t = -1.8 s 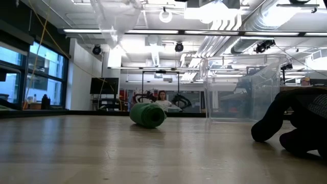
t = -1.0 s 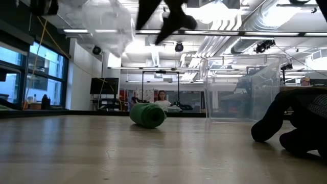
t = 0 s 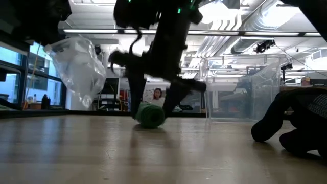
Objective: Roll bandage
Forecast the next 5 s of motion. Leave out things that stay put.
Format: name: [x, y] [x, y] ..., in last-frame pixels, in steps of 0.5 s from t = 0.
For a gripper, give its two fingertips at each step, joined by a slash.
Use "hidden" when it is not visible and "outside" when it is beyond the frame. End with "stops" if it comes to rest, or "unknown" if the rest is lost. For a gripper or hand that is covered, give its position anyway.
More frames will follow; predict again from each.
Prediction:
green bandage roll: [149, 116] [153, 63] [132, 3] [139, 4] [136, 3] hidden hidden hidden hidden hidden [159, 2]
clear plastic bag: [78, 68] [86, 72] [137, 49] [130, 11] [110, 14] [144, 11] [134, 16] [123, 34] [154, 20] [162, 28] [161, 42]
robot's left gripper: [60, 47]/[60, 47] [68, 51]/[68, 51] [119, 31]/[119, 31] outside outside outside outside [116, 10]/[116, 10] [133, 1]/[133, 1] [143, 14]/[143, 14] [160, 7]/[160, 7]
robot's right gripper: [136, 115]/[161, 120] [160, 80]/[163, 82] outside outside outside outside outside outside outside outside outside

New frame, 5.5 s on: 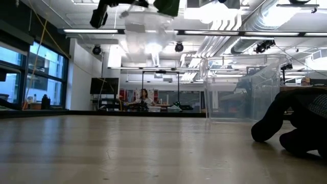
green bandage roll: [167, 5] [162, 5] [153, 2] hidden hidden hidden hidden hidden hidden hidden hidden
clear plastic bag: [149, 34] [154, 26] [152, 3] [145, 2] [138, 1] hidden hidden hidden hidden [181, 5] [173, 8]
robot's left gripper: [148, 0]/[148, 0] outside outside outside outside outside outside outside outside outside outside

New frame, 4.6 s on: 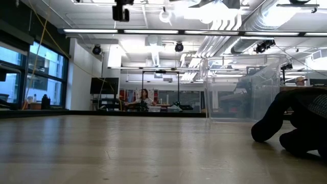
green bandage roll: hidden hidden [157, 10] [157, 11] [156, 10] [162, 13] [161, 12] [161, 14] [155, 19] [156, 16] [152, 12]
clear plastic bag: [181, 5] [171, 9] [161, 13] [158, 15] [158, 15] [160, 17] [159, 17] [158, 16] [158, 19] [157, 16] [152, 13]
robot's left gripper: outside outside outside outside outside outside outside outside [124, 17]/[125, 14] [115, 14]/[116, 12] outside
robot's right gripper: outside outside outside [161, 2]/[161, 2] [163, 1]/[163, 1] [165, 2]/[165, 2] [164, 2]/[164, 2] outside outside outside outside

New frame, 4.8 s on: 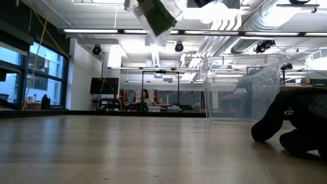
green bandage roll: [156, 14] [146, 9] [134, 3] hidden hidden hidden hidden hidden hidden hidden hidden
clear plastic bag: [156, 15] [146, 11] [135, 6] [133, 4] [132, 3] hidden [105, 2] hidden hidden hidden hidden

